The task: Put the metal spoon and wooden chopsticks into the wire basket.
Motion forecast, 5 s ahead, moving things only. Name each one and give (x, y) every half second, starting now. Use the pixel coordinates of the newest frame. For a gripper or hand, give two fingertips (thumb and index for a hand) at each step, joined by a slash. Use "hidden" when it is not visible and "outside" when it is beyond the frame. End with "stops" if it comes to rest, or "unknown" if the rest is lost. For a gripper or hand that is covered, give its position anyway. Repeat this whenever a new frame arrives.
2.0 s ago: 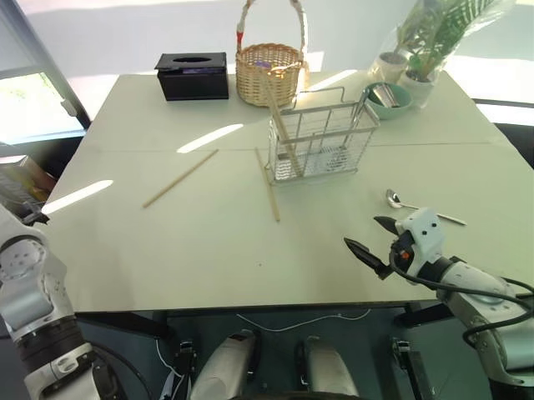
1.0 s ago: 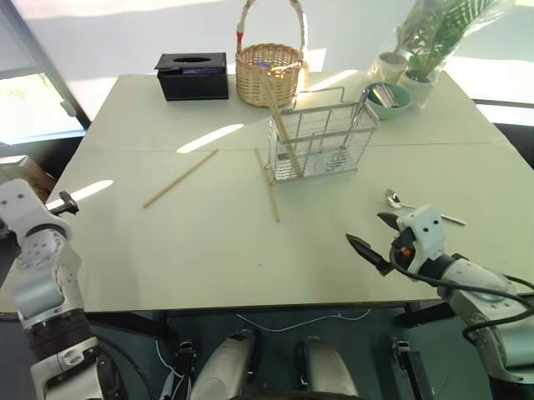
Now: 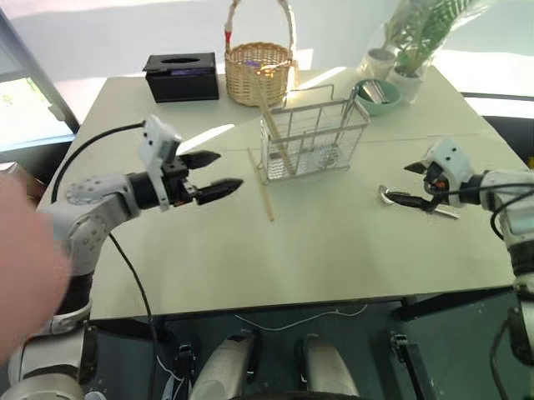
metal spoon: (418, 204) (415, 202) (415, 202) (416, 191) (405, 136) (371, 126) (342, 118) (346, 116) stops
left gripper: (221, 155)/(244, 181) (229, 160)/(249, 189) (229, 156)/(250, 185) (230, 146)/(251, 174) (228, 135)/(251, 162) (224, 124)/(249, 150) (220, 115)/(247, 139) (189, 121)/(218, 139) (165, 147)/(189, 166) (169, 175)/(188, 188) (172, 177)/(175, 180)
right gripper: (404, 168)/(384, 194) (403, 185)/(388, 211) (405, 194)/(397, 204) (405, 185)/(402, 189) (401, 126)/(396, 130) (374, 91)/(355, 100) (350, 59)/(321, 72) (386, 28)/(355, 57) (345, 168)/(325, 196) (345, 190)/(325, 219) (348, 186)/(327, 214)
human hand: (65, 262)/(38, 229) (163, 229)/(129, 258) (179, 243)/(143, 274) (142, 250)/(96, 288) outside outside outside outside outside outside outside

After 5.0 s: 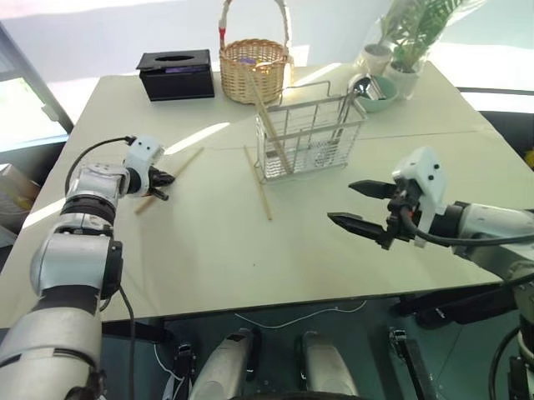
metal spoon: (346, 116) (357, 118) (357, 118) (356, 118) (355, 118) (357, 118) (357, 118) (365, 121) (358, 120) stops
wooden chopstick: (170, 180) (206, 25) (295, 35) (304, 87) (304, 118) (305, 118) (305, 118) (312, 120) (301, 119) stops
wooden chopstick: (258, 183) (266, 182) (266, 182) (265, 182) (265, 182) (266, 182) (266, 182) (268, 182) (248, 177) (251, 95) (320, 42)
left gripper: (172, 177)/(175, 180) (199, 0)/(204, 0) (292, 21)/(297, 22) (280, 35)/(304, 38) (246, 57)/(277, 63) (242, 155)/(268, 165) (256, 188)/(281, 193) (265, 185)/(270, 185) (245, 177)/(250, 177) (249, 88)/(255, 88) (321, 17)/(328, 18)
right gripper: (348, 186)/(327, 214) (356, 185)/(334, 212) (356, 181)/(330, 207) (363, 175)/(336, 199) (366, 174)/(338, 196) (362, 177)/(335, 198) (359, 183)/(330, 204) (356, 186)/(329, 207) (355, 184)/(329, 204) (367, 174)/(337, 193) (382, 158)/(350, 177)

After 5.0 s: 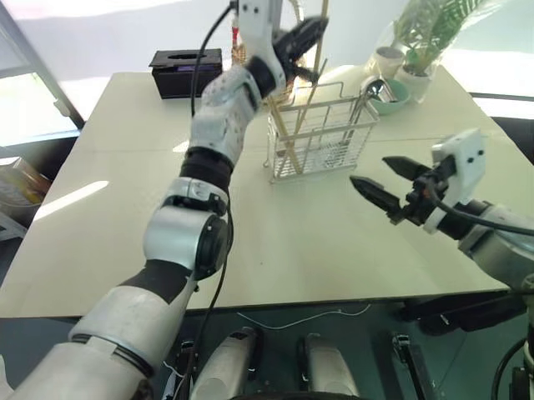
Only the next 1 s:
wooden chopstick: (320, 42) (310, 82) (288, 122)
left gripper: (321, 17)/(328, 18) (305, 62)/(320, 69) (283, 33)/(320, 45)
right gripper: (382, 158)/(350, 177) (396, 151)/(361, 167) (395, 149)/(360, 165)

